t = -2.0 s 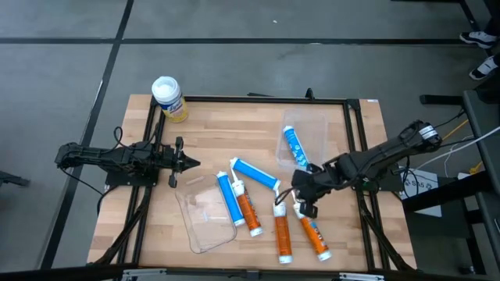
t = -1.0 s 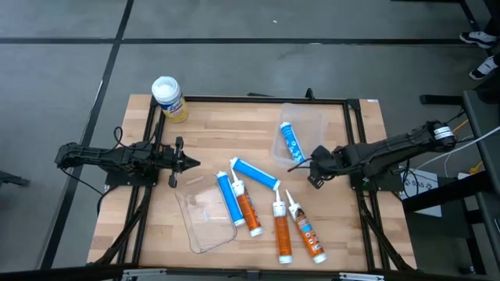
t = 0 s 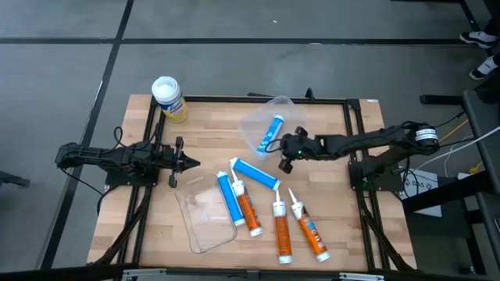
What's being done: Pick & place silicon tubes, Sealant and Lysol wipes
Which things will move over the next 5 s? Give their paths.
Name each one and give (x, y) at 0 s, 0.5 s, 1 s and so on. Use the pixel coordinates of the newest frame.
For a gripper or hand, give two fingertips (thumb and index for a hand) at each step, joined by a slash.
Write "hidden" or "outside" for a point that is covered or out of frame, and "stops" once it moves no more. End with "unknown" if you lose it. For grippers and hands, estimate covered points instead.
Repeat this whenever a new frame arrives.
clear plastic container: (273, 127) (268, 122) (264, 117) stops
blue silicone tube: (270, 135) (266, 130) (262, 126) stops
robot's right gripper: (278, 148)/(278, 148) (268, 135)/(268, 135) (268, 129)/(268, 128) (264, 140)/(264, 140) (264, 146)/(265, 144) (271, 146)/(274, 138) (279, 159)/(282, 149) (274, 168)/(278, 159) (266, 178)/(270, 169) (262, 185)/(266, 176) (262, 186)/(265, 177)

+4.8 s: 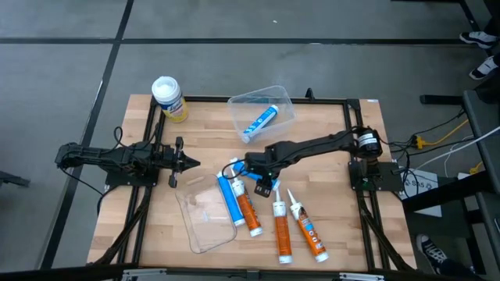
robot's right gripper: (262, 186)/(266, 177) (261, 185)/(264, 176) (259, 178)/(263, 169) (257, 180)/(261, 171) (255, 183)/(259, 174) (258, 184)/(262, 175) (261, 186)/(265, 173) (260, 185)/(264, 172) (261, 183)/(263, 173) (267, 177)/(269, 167) (267, 173)/(269, 163)

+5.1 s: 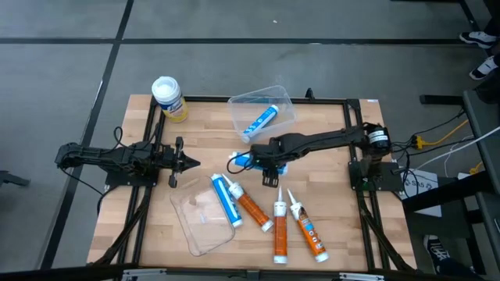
blue silicone tube: (259, 163) (257, 151) (252, 135) (247, 127) (253, 133) (262, 143) (268, 154) (276, 175) (267, 157) (264, 136) (260, 120)
robot's right gripper: (267, 172)/(269, 162) (266, 160)/(268, 149) (256, 144)/(260, 133) (246, 131)/(251, 119) (248, 149)/(249, 136) (257, 156)/(257, 145) (261, 171)/(258, 159) (281, 193)/(271, 184) (266, 175)/(260, 164) (258, 144)/(260, 134) (255, 131)/(259, 121)

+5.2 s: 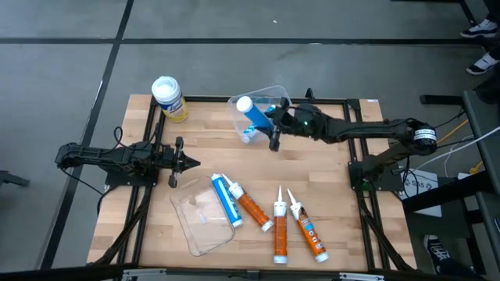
hand on the left: outside outside outside (279, 279)/(271, 275) (287, 276)/(274, 261) (291, 274)/(276, 257) (291, 276)/(276, 258) (281, 279)/(270, 268) outside outside outside
hand on the right: outside outside outside (297, 272)/(311, 279) (301, 265)/(314, 273) (303, 260)/(316, 270) (304, 260)/(316, 270) (299, 268)/(314, 277) outside outside outside
robot's right gripper: (255, 126)/(258, 115) (263, 119)/(263, 108) (267, 113)/(265, 102) (271, 116)/(269, 105) (277, 118)/(274, 108) (280, 119)/(277, 108) (281, 116)/(279, 106) (276, 115)/(274, 104) (274, 126)/(273, 115) (283, 139)/(283, 128) (288, 159)/(290, 148)

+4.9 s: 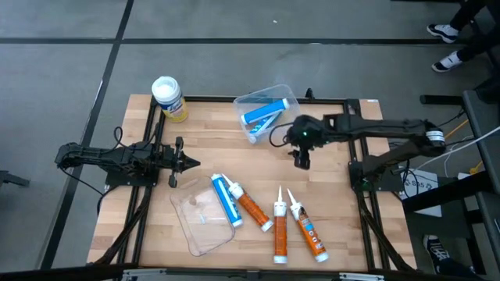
blue silicone tube: (227, 201) (227, 201) (227, 201) (227, 201) (227, 201) (226, 201) (225, 201) (224, 201) (223, 201) (226, 201) (234, 191)
orange sealant tube: (249, 205) (249, 205) (249, 205) (249, 205) (249, 205) (249, 205) (248, 205) (247, 206) (247, 207) (251, 202) (270, 177)
orange sealant tube: (280, 229) (280, 229) (280, 229) (280, 229) (280, 229) (280, 229) (279, 229) (278, 229) (278, 229) (281, 229) (300, 228)
clear plastic lid: (202, 216) (202, 216) (202, 216) (202, 216) (202, 216) (201, 216) (199, 217) (196, 217) stops
robot's right gripper: (289, 155)/(290, 144) (284, 176)/(287, 167) (271, 204)/(272, 195) (256, 220)/(256, 210) (242, 231)/(241, 222) (234, 236)/(233, 227) (226, 240)/(224, 231) (226, 240)/(224, 231) (225, 231)/(225, 221) (227, 230)/(227, 220) (247, 221)/(247, 210)

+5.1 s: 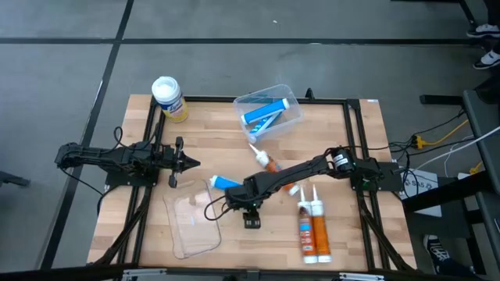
blue silicone tube: (237, 188) (242, 175) (246, 166) (248, 160) (248, 162) (244, 168) (239, 176) (237, 178) (238, 177) (238, 176) (242, 178)
orange sealant tube: (275, 170) (282, 160) (283, 159) (283, 160) (281, 163) (280, 170) (276, 179) (278, 183) (279, 183) (287, 172) (290, 165)
orange sealant tube: (306, 228) (326, 227) (338, 227) (342, 226) (338, 226) (330, 227) (321, 227) (311, 227) (309, 227) (316, 227) (318, 227)
orange sealant tube: (320, 227) (345, 226) (353, 226) (355, 226) (352, 226) (345, 226) stops
robot's right gripper: (248, 218)/(248, 207) (249, 190)/(250, 179) (252, 169)/(254, 157) (253, 162)/(258, 146) (251, 162)/(257, 147) (248, 172)/(253, 156) (243, 183)/(248, 168) (244, 191)/(248, 176) (244, 190)/(248, 177) (246, 188)/(247, 178) (248, 187)/(249, 178)

